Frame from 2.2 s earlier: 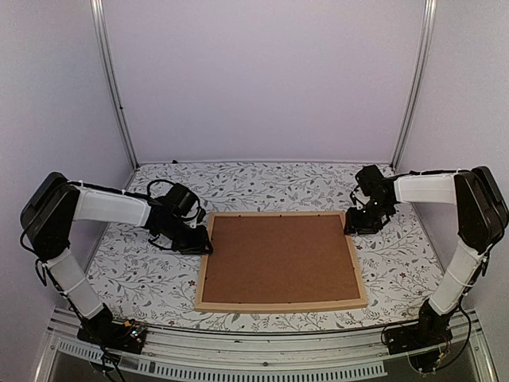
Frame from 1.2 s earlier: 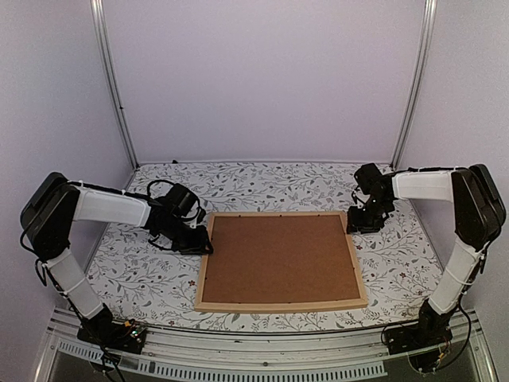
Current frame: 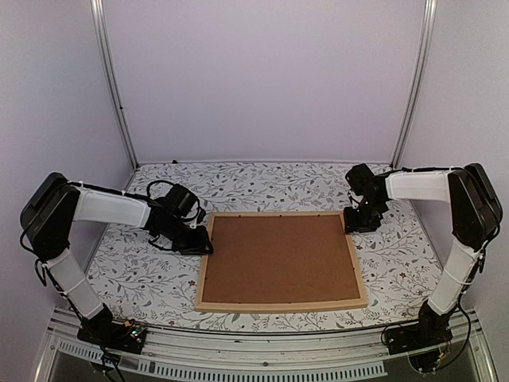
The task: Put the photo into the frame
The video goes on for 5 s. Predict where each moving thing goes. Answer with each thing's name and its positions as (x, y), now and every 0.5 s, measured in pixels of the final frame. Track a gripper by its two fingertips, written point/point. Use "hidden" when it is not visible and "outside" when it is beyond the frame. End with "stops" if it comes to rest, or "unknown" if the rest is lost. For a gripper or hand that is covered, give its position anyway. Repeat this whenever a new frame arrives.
wooden picture frame with brown backing: (280, 263) (280, 263) (280, 263) (289, 264) stops
robot's left gripper: (205, 253)/(213, 252) (205, 254)/(214, 253) (206, 254)/(215, 253) (213, 256)/(223, 256) (210, 258)/(227, 257) (190, 254)/(212, 254) (187, 264)/(210, 265) (198, 240)/(220, 244) (197, 236)/(218, 240) (199, 235)/(220, 239) (201, 237)/(221, 241)
robot's right gripper: (345, 232)/(358, 232) (343, 233)/(357, 231) (337, 233)/(351, 230) (330, 237)/(345, 235) (343, 240)/(358, 239) (350, 250)/(365, 250) stops

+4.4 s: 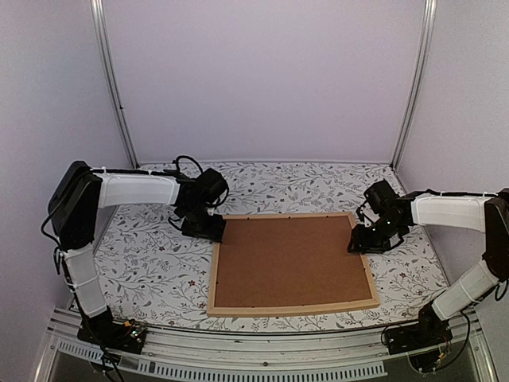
robot's left gripper: (199, 236)/(220, 240) (201, 237)/(221, 241) (201, 238)/(221, 241) (202, 239)/(222, 242) (201, 231)/(223, 232) (197, 240)/(220, 241) (199, 240)/(221, 241) (202, 249)/(219, 249) (211, 254)/(221, 254) stops
robot's right gripper: (350, 250)/(363, 251) (350, 250)/(363, 251) (350, 250)/(363, 251) (350, 250)/(363, 251) (352, 250)/(366, 251) (359, 256)/(374, 259) (368, 265)/(383, 267) stops

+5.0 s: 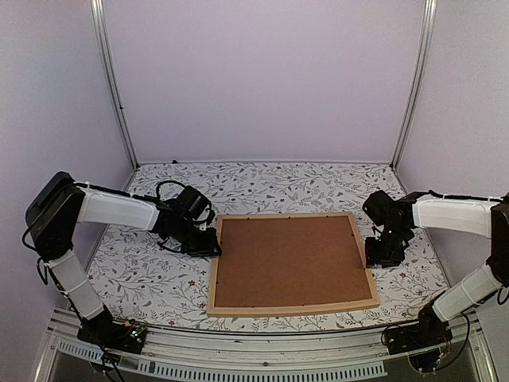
wooden picture frame with brown backing: (290, 264) (290, 264) (290, 264) (290, 264) (290, 264) (290, 264) (290, 264) (290, 264) (289, 262) (287, 250) (285, 248)
robot's left gripper: (214, 254)/(220, 253) (214, 254)/(220, 253) (214, 254)/(220, 253) (214, 254)/(220, 253) (215, 254)/(220, 254) (215, 254)/(220, 254) (215, 254)/(220, 253) (214, 254)/(221, 253) (213, 255)/(220, 254) (217, 273)/(233, 279) (209, 224)/(235, 233)
robot's right gripper: (367, 266)/(382, 266) (367, 267)/(382, 267) (367, 269)/(383, 268) (365, 269)/(381, 268) (364, 270)/(379, 267) (363, 272)/(378, 267) (349, 247)/(365, 247) (358, 242)/(371, 245) (356, 243)/(361, 244) (332, 206)/(342, 206) (343, 194)/(365, 196)

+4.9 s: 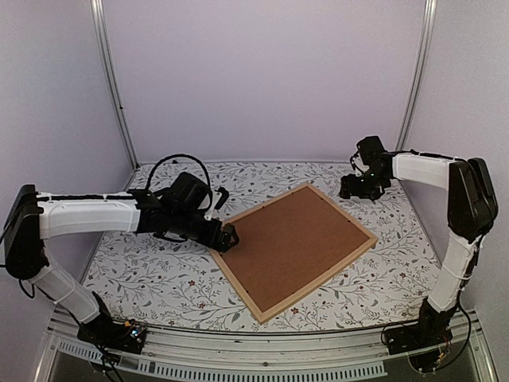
wooden picture frame with brown backing: (285, 248) (285, 248) (285, 249) (284, 257) (287, 263) (285, 264) (285, 264) (285, 265) (286, 267) stops
robot's left gripper: (210, 232)/(237, 241) (223, 209)/(246, 217) (235, 217)/(253, 223) (219, 244)/(234, 249) (218, 273)/(238, 282) (205, 230)/(227, 233) (200, 223)/(223, 225) (199, 216)/(221, 216) (207, 218)/(227, 218) (210, 219)/(230, 219) (212, 220)/(232, 220)
robot's right gripper: (341, 195)/(361, 196) (352, 239)/(376, 247) (348, 248)/(369, 260) (333, 229)/(352, 239) (312, 212)/(330, 218) (324, 227)/(343, 230) (329, 232)/(340, 234) (330, 232)/(336, 233) (336, 238)/(340, 239) stops

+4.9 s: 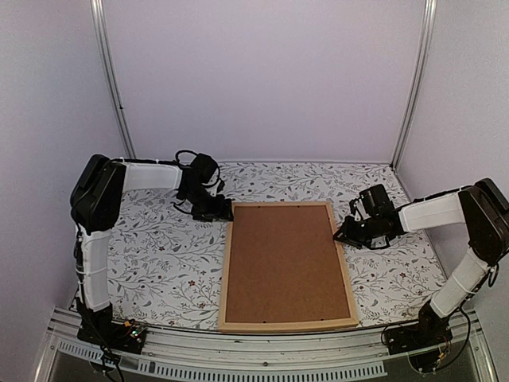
robot's left gripper: (212, 220)/(232, 220) (213, 221)/(233, 220) (217, 222)/(238, 222) (224, 224)/(245, 225) (210, 232)/(233, 233) (201, 249)/(225, 250) (204, 252)/(227, 252) (213, 250)/(237, 251) (214, 250)/(237, 252) (201, 251)/(225, 252) (191, 275)/(215, 278)

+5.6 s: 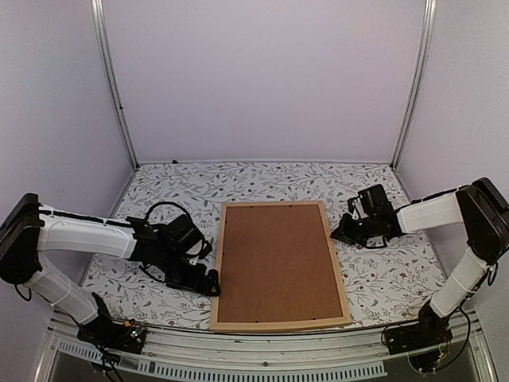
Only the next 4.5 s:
robot's left gripper: (193, 289)/(220, 294) (189, 290)/(215, 295) (191, 290)/(218, 294) (197, 292)/(224, 297) (203, 293)/(230, 300) (204, 281)/(233, 288) (196, 243)/(224, 245) (199, 240)/(224, 242) (213, 242)/(227, 242) (220, 241)/(227, 240)

